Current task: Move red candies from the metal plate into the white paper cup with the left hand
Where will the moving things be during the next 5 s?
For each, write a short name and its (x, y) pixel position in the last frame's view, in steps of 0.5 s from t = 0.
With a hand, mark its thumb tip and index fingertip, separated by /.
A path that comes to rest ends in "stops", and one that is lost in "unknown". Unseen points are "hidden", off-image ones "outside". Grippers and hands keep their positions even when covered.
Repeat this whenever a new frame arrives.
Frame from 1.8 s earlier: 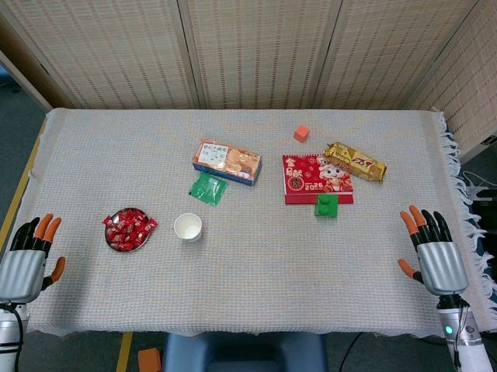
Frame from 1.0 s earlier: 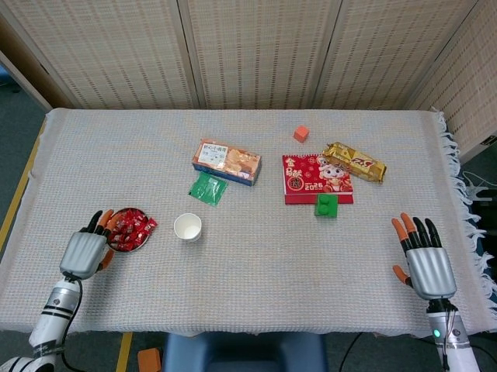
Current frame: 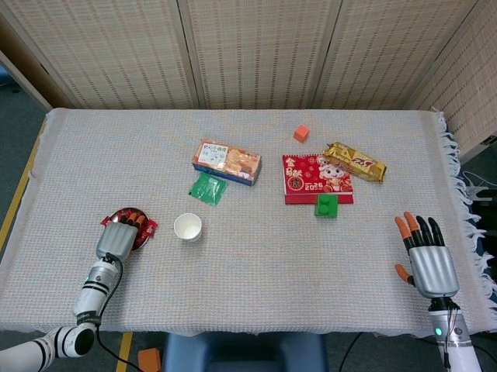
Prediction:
red wrapped candy: hidden hidden hidden (130, 228) (138, 225) (161, 223) (190, 226) hidden hidden (191, 229) (191, 232)
red wrapped candy: hidden (132, 246) (133, 252) (134, 257) stops
left robot hand: (137, 238)/(144, 217) (137, 236)/(141, 222) (135, 232)/(137, 221) (133, 227)/(134, 216) (139, 219)/(140, 210) (161, 216)/(164, 208) (190, 221)/(194, 212) (200, 226)/(204, 212) (198, 226)/(204, 209) (187, 232)/(201, 206) (186, 236)/(203, 205)

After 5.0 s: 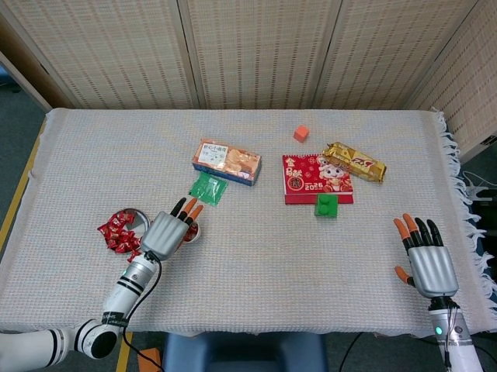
white paper cup: (188, 229) (188, 228) (188, 228) (192, 228) (181, 212) (170, 199) (164, 195) stops
red wrapped candy: (191, 232) (192, 229) (192, 229) (196, 229) (184, 213) (173, 199) (168, 197) stops
left robot hand: (186, 236)/(203, 205) (184, 240)/(203, 208) (183, 239)/(200, 212) (185, 239)/(198, 214) (175, 222)/(186, 197) (166, 210)/(176, 182) (162, 212)/(174, 177) (144, 247)/(154, 216) (129, 267)/(142, 234) (128, 261)/(141, 227) (123, 246)/(133, 214)
right robot hand: (396, 267)/(394, 219) (395, 268)/(394, 220) (396, 268)/(394, 220) (396, 268)/(394, 220) (398, 267)/(398, 219) (399, 266)/(400, 218) (398, 267)/(398, 219) (385, 276)/(381, 229) (383, 286)/(376, 238) stops

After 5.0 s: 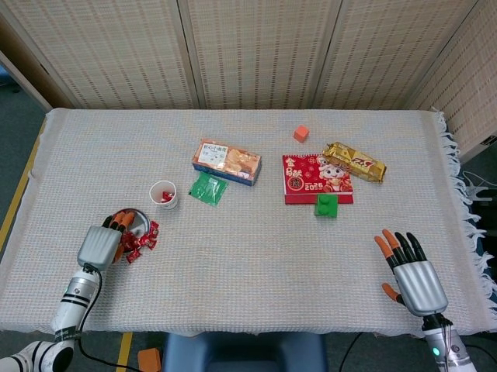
red wrapped candy: hidden hidden (132, 232) (133, 233) (136, 233) (137, 232) (137, 232) (148, 215) (167, 199) (176, 195) (191, 198)
left robot hand: (123, 246)/(133, 214) (125, 243)/(134, 216) (128, 240)/(134, 221) (130, 239)/(134, 224) (132, 237)/(134, 225) (132, 236)/(133, 226) (133, 234)/(133, 224) (146, 216)/(147, 204) (165, 198)/(169, 185) (173, 193)/(177, 179) (173, 191)/(176, 177)
right robot hand: (384, 284)/(376, 237) (384, 283)/(377, 236) (384, 282)/(377, 235) (384, 282)/(378, 234) (384, 281)/(378, 234) (384, 281)/(378, 234) (385, 281)/(378, 234) (387, 278)/(381, 230) (389, 275)/(385, 228) stops

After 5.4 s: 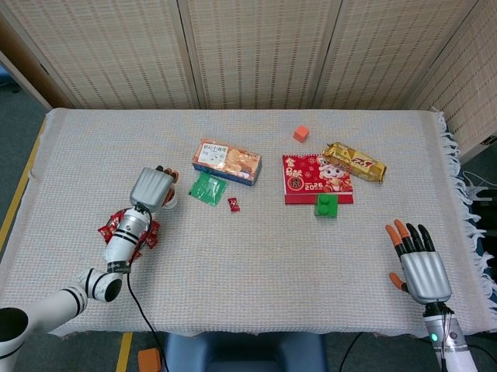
red wrapped candy: (234, 205) (234, 205) (234, 205) (234, 205) (234, 206) (229, 213) (209, 205) (175, 194) (168, 192) stops
left robot hand: (172, 191)/(177, 174) (201, 220)/(217, 191) (211, 222)/(224, 198) (224, 218)/(235, 198) (230, 214)/(238, 199) (229, 212)/(234, 202) (208, 205)/(213, 193) (173, 195)/(176, 180) (165, 195)/(170, 176) (159, 218)/(169, 193) (150, 246)/(162, 217)
right robot hand: (391, 274)/(387, 226) (389, 275)/(384, 228) (388, 277)/(384, 229) (390, 277)/(385, 229) (390, 277)/(386, 229) (391, 277)/(386, 229) (389, 278)/(383, 230) (388, 278)/(382, 230) (388, 276)/(383, 228) (386, 277)/(381, 230) (383, 281)/(377, 233)

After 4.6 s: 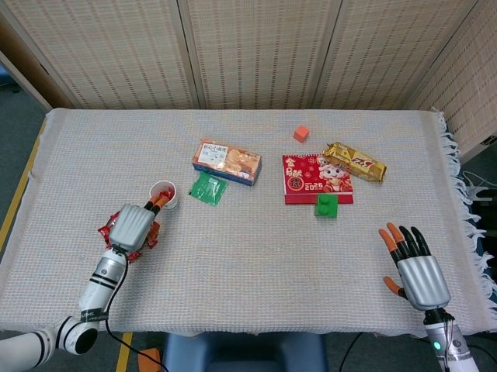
red wrapped candy: (154, 229) (154, 229) hidden (156, 233) (157, 235) (160, 237) (159, 241) (156, 244) (154, 232) (163, 205) (171, 190)
left robot hand: (158, 224)/(169, 198) (148, 251)/(160, 222) (157, 243)/(165, 220) (152, 243)/(160, 223) (150, 243)/(157, 227) (152, 243)/(159, 228) (153, 244)/(159, 230) (151, 244)/(155, 231) (150, 232)/(153, 218) (159, 206)/(160, 191) (166, 191)/(168, 177)

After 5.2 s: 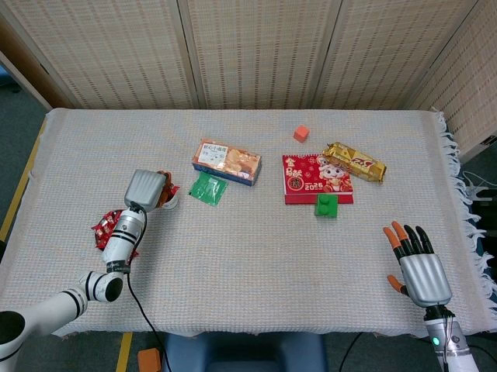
red wrapped candy: (172, 189) hidden (162, 195) (162, 195) (162, 195) (162, 195) (162, 195) (162, 195) (162, 195) (162, 195) hidden
red wrapped candy: (131, 255) (131, 255) (131, 255) (131, 255) hidden hidden hidden (148, 201) (158, 193) (167, 190) (170, 191)
left robot hand: (168, 190)/(169, 175) (172, 189)/(179, 174) (142, 247)/(151, 227) (126, 271)/(138, 250) (133, 268)/(145, 246) (132, 262)/(141, 247) (132, 260)/(138, 245) (144, 230)/(148, 215) (159, 200)/(163, 184) (167, 193)/(173, 173) (170, 195)/(180, 170)
right robot hand: (389, 276)/(384, 229) (388, 277)/(384, 229) (384, 283)/(377, 235) (381, 287)/(373, 239) (381, 287)/(373, 240) (382, 287)/(373, 239) (383, 286)/(375, 238) (382, 283)/(375, 236) (383, 280)/(376, 232) stops

